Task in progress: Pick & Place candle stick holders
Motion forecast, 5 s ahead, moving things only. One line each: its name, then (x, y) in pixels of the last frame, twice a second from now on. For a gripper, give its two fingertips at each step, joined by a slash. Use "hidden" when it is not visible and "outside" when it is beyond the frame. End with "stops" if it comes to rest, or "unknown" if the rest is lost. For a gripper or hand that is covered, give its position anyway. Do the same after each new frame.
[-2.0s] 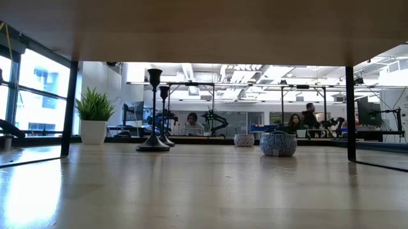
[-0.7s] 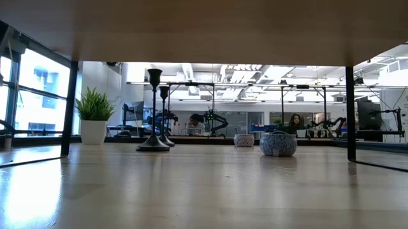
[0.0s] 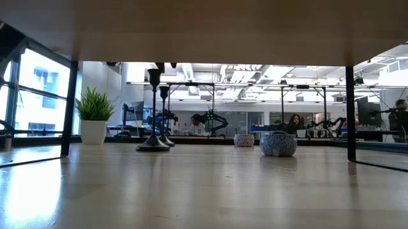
short black candlestick holder: (164, 118) (164, 118) (164, 118) (164, 118) (164, 118) (164, 118) (164, 118) (164, 118) (164, 118) (164, 118) (172, 103)
left gripper: (163, 73)/(174, 68) (164, 80)/(175, 76) (157, 83)/(169, 80) (150, 87)/(161, 86) (157, 88)/(167, 86) (160, 91)/(171, 89) (159, 96)/(170, 94) (160, 97)/(170, 94) (161, 97)/(168, 95) stops

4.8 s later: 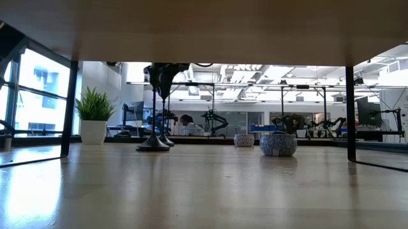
short black candlestick holder: (164, 118) (185, 81) (198, 58) hidden hidden hidden hidden hidden hidden hidden hidden

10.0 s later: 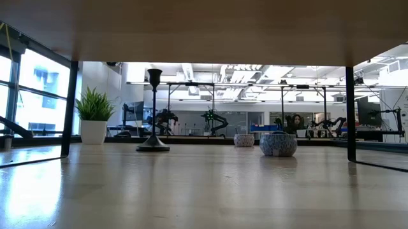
right gripper: outside outside outside outside (238, 81)/(254, 85) (231, 101)/(245, 100) (232, 102)/(246, 98) (233, 109)/(248, 107) (234, 122)/(249, 121) (232, 124)/(248, 123) (230, 124)/(245, 124)

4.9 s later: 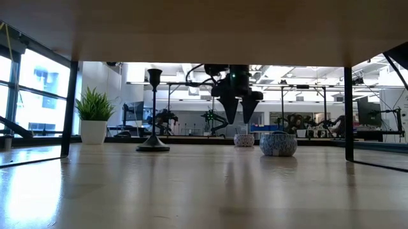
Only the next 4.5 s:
right gripper: (231, 124)/(246, 123) (228, 125)/(243, 124) (225, 125)/(239, 125) (226, 132)/(240, 128) (225, 133)/(239, 130) (226, 135)/(240, 131) (229, 139)/(243, 136) (231, 142)/(244, 138) (237, 142)/(242, 139) (240, 142)/(243, 140)

